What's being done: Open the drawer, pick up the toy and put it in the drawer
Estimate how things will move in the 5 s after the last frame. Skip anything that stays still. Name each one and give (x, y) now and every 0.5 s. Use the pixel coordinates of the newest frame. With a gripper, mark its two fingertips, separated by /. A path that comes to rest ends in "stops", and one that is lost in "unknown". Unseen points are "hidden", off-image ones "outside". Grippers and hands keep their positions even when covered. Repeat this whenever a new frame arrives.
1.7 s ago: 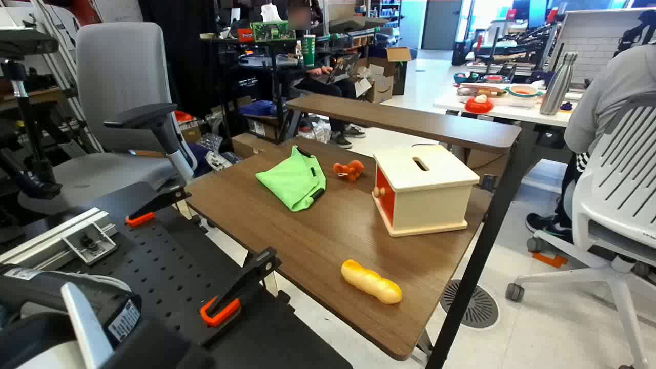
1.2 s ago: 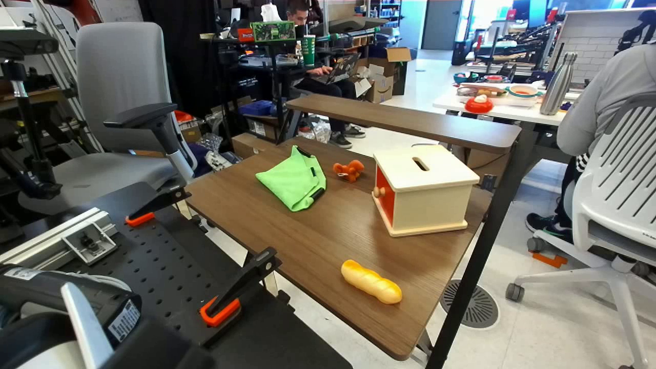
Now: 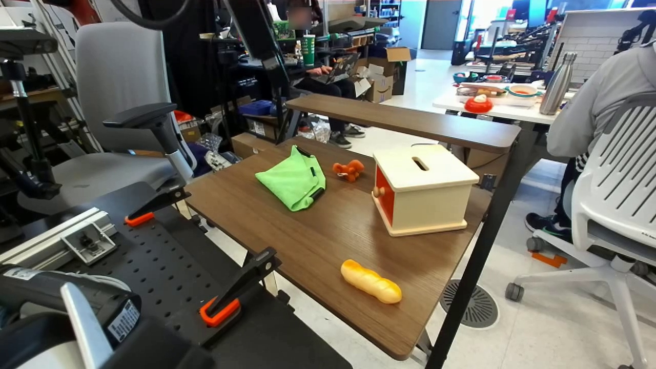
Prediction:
gripper: (282, 84)/(279, 65) (336, 135)/(337, 112) (342, 174)/(342, 152) (357, 190)/(355, 168) (374, 198)/(369, 174) (378, 204)/(374, 180) (379, 205)/(372, 185) (376, 203)/(372, 196) (376, 202)/(371, 196) (374, 203)/(369, 197) (359, 205)/(355, 199)

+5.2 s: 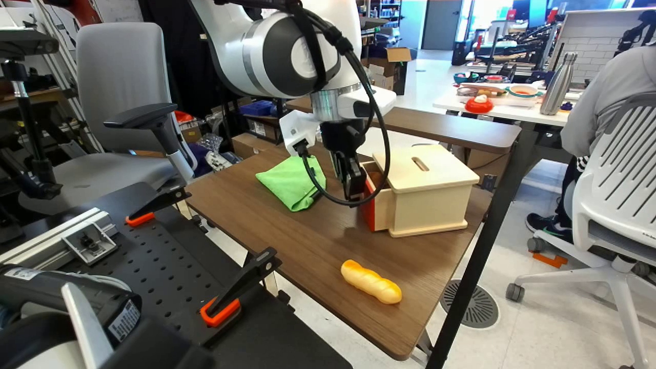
wooden drawer with red front: (394, 194) (386, 195) (379, 196) stops
gripper: (354, 206)/(350, 200) (347, 208)/(343, 201) (338, 209)/(335, 202) (323, 219)/(319, 207) (310, 231)/(303, 206) (302, 204)/(295, 182) (317, 146)/(309, 125) (338, 142)/(330, 122) (349, 164)/(341, 145) (352, 175)/(343, 156) (351, 179)/(345, 166)

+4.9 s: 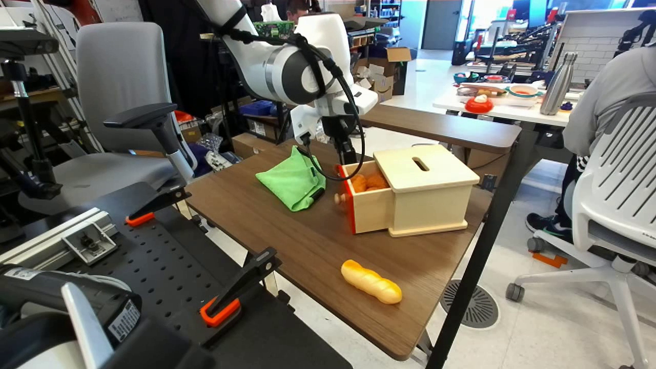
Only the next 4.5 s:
reddish-brown plush toy: (348, 170) (346, 164) (342, 156) (347, 141) (366, 144) (368, 168) (368, 180) stops
gripper: (351, 179)/(345, 165) (350, 174)/(348, 170) (339, 162)/(338, 160) (342, 148)/(341, 146) (367, 148)/(367, 144) (362, 176)/(362, 172) (363, 187)/(363, 183) (362, 193)/(364, 179) (357, 191)/(360, 165) (350, 180)/(352, 152)

